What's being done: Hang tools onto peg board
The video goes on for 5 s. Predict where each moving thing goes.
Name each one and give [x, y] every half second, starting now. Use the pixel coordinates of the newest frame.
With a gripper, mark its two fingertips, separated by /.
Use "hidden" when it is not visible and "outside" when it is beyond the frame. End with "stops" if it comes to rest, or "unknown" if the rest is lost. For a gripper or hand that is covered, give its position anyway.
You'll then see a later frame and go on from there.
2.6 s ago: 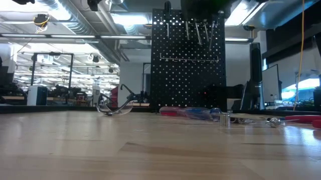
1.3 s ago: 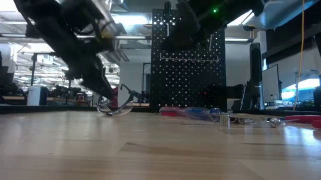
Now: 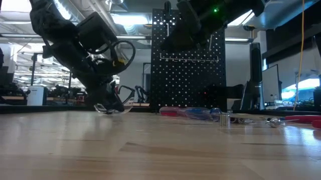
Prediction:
clear safety glasses: [115, 102] [119, 59] [124, 34] [129, 27] [131, 26] [134, 25] [138, 25] [141, 26] [144, 27] [144, 28] [149, 21]
robot's left gripper: [123, 109]/[123, 109] [129, 65]/[129, 65] [127, 10]/[126, 10] [128, 2]/[127, 0] outside outside [136, 3]/outside [132, 4]/outside [149, 8]/[150, 5] [153, 7]/[153, 4] [136, 15]/[137, 14]
robot's right gripper: [162, 46]/[168, 49] [162, 46]/[166, 51] [142, 22]/[145, 32] outside/[139, 11] outside/[137, 1] outside outside outside outside outside outside

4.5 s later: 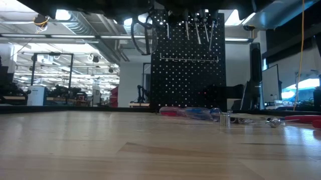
clear safety glasses: [144, 28] [149, 21] [170, 21] [179, 27] [179, 28] [178, 30] [178, 30] [178, 28] [179, 27] stops
robot's left gripper: [153, 7]/[153, 4] [136, 15]/[137, 14] [116, 46]/[116, 45] [117, 45]/[117, 44] [118, 43]/[117, 42] [118, 43]/[117, 42] [117, 44]/[117, 43] [117, 43]/[117, 43] [117, 44]/[117, 43] [117, 44]/[117, 44] [116, 46]/[116, 45]
robot's right gripper: outside outside [164, 4]/[164, 5] [173, 12]/[173, 12] [174, 11]/[174, 12] [174, 15]/[174, 16] [173, 15]/[173, 16] [172, 12]/[172, 13] [170, 12]/[170, 12] [170, 12]/[170, 13] [174, 19]/[175, 19]

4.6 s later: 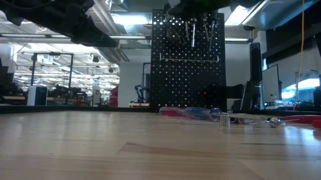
clear safety glasses: [179, 26] [181, 28] [184, 29] [182, 28] [183, 29] [184, 31] [185, 32] [185, 33] stops
robot's right gripper: [170, 12]/[171, 12] [174, 19]/[175, 19] [176, 21]/[176, 22] [171, 19]/[172, 20] [174, 23]/[174, 23] [173, 27]/[173, 27] [173, 29]/[174, 29] [172, 29]/[176, 31] [174, 21]/[178, 24] [177, 6]/[180, 10] [190, 2]/[190, 8]

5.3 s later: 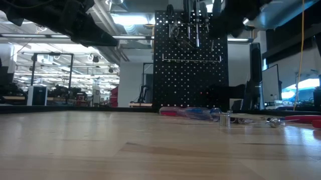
blue-handled screwdriver: [221, 116] [221, 116] [221, 116] [221, 116] [221, 116] [221, 115] [222, 115] [220, 113] [210, 91] [194, 65] [180, 43]
robot's left gripper: [117, 44]/[117, 43] [119, 55]/[119, 54] [119, 54]/[119, 53] [119, 54]/[119, 53] [119, 54]/[119, 53] [119, 54]/[119, 53] [119, 54]/[119, 53] [119, 54]/[119, 53] [119, 54]/[119, 53] [124, 47]/[125, 41] [149, 39]/[153, 30]
robot's right gripper: [210, 34]/[209, 39] [207, 77]/[208, 79] [207, 101]/[211, 103] [203, 105]/[211, 108] [202, 113]/[209, 114] [202, 117]/[209, 117] [202, 117]/[208, 117] [202, 115]/[207, 115] [192, 88]/[196, 90] [183, 61]/[187, 62] [167, 36]/[171, 39]

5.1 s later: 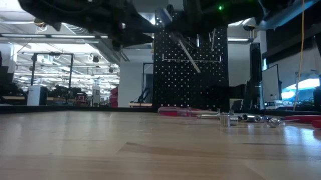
blue-handled screwdriver: [178, 39] [171, 17] [172, 13] [172, 14] [170, 20] [168, 31] [164, 38] [164, 45] [169, 44] [170, 46] [170, 48]
robot's left gripper: [154, 40]/[159, 31] [175, 38]/[182, 32] [179, 40]/[183, 36] [181, 37]/[181, 37] [179, 45]/[179, 44] [168, 57]/[168, 57] [164, 58]/[164, 58] [165, 64]/[165, 64] [171, 65]/[171, 65] [172, 66]/[172, 66] [172, 67]/[172, 67]
robot's right gripper: [166, 25]/[169, 29] outside/[164, 1] outside outside outside/[169, 1] [193, 1]/[193, 10] [196, 16]/[196, 24] stops

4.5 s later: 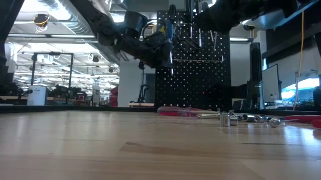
blue-handled screwdriver: [170, 46] [170, 48] [171, 51] [171, 57] stops
robot's left gripper: [172, 66]/[172, 66] [172, 67]/[172, 67] [171, 71]/[171, 71] [169, 77]/[170, 77] [169, 76]/[172, 76] [160, 61]/[165, 60] [148, 49]/[150, 48] [130, 71]/[129, 70] [133, 65]/[132, 64] stops
robot's right gripper: [195, 16]/[195, 23] [195, 17]/[195, 25] [195, 17]/[195, 25] [195, 17]/[195, 25] [196, 19]/[196, 27] [196, 19]/[196, 27] [196, 20]/[196, 27] [193, 13]/[196, 19] [183, 36]/[189, 32] [181, 45]/[187, 41] [184, 45]/[186, 44]

